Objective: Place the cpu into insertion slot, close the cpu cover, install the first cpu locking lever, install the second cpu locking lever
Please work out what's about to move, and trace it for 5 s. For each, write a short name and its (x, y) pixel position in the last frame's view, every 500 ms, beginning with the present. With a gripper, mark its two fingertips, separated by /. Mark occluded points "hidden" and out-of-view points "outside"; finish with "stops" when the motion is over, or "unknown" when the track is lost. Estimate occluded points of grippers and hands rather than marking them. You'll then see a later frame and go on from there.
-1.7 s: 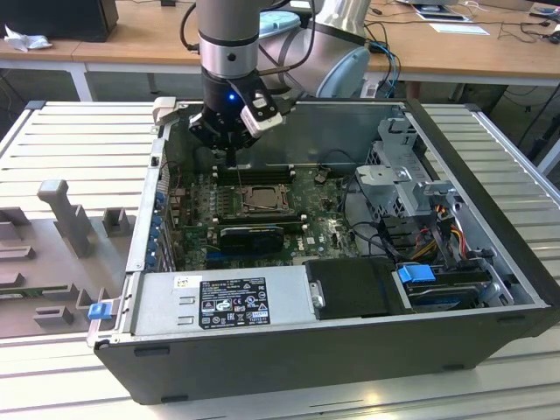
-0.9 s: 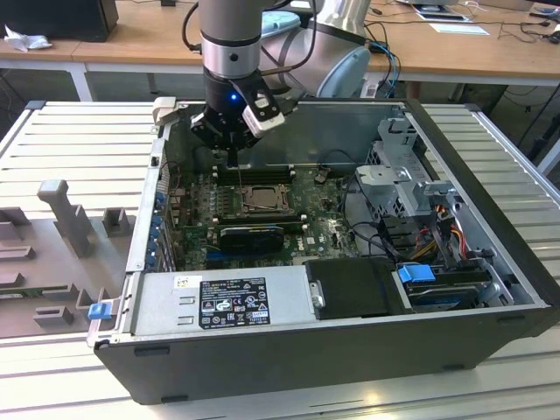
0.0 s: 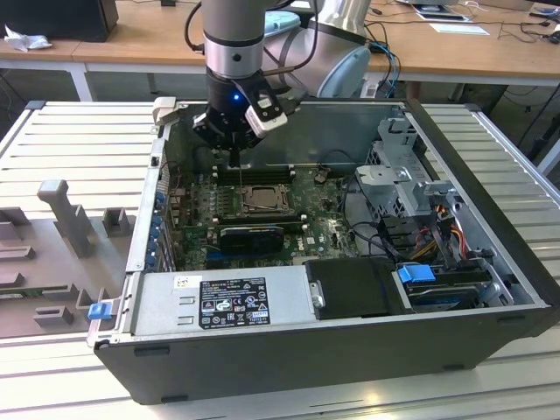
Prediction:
metal cpu locking lever: (241, 176) (241, 176) (243, 176) (248, 176) (252, 177) (256, 177) stops
gripper: (235, 174)/(234, 174) (236, 174)/(235, 174) (237, 174)/(236, 174) (238, 174)/(238, 174) (239, 174)/(239, 174) (242, 175)/(242, 175) (246, 174)/(245, 174) (253, 176)/(253, 176) (258, 180)/(258, 180) (259, 182)/(259, 182) (266, 182)/(266, 182)

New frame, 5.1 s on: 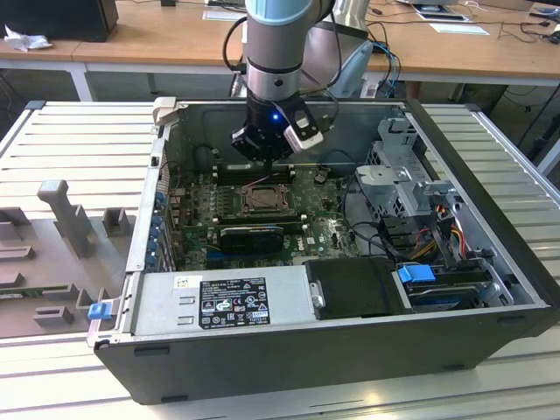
gripper: (267, 182)/(267, 182) (270, 184)/(270, 184) (271, 186)/(271, 186) (272, 188)/(272, 188) stops

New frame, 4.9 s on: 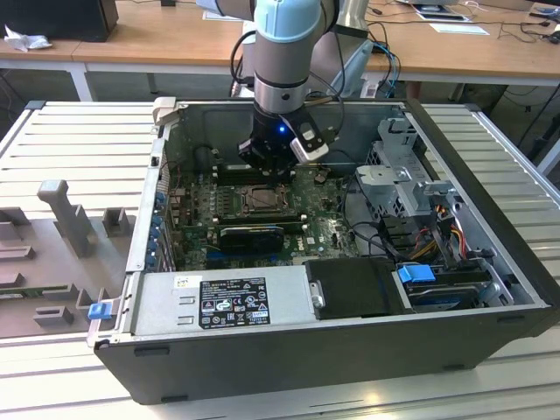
gripper: (273, 192)/(272, 192) (273, 193)/(273, 193) (273, 193)/(272, 193) (273, 188)/(272, 188) (273, 185)/(273, 185) (273, 186)/(273, 186) (273, 186)/(273, 186) (274, 187)/(273, 187) (274, 188)/(273, 188) (274, 185)/(274, 185) (275, 178)/(275, 178)

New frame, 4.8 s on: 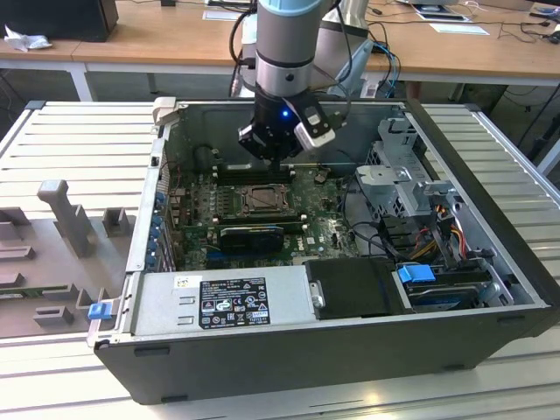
gripper: (275, 179)/(274, 179) (275, 181)/(275, 181) (276, 188)/(276, 188) (277, 195)/(277, 195) (278, 205)/(278, 205) (271, 211)/(271, 211) (262, 215)/(262, 215) (260, 217)/(259, 217) (253, 219)/(253, 220) (249, 220)/(249, 220) (247, 222)/(247, 222)

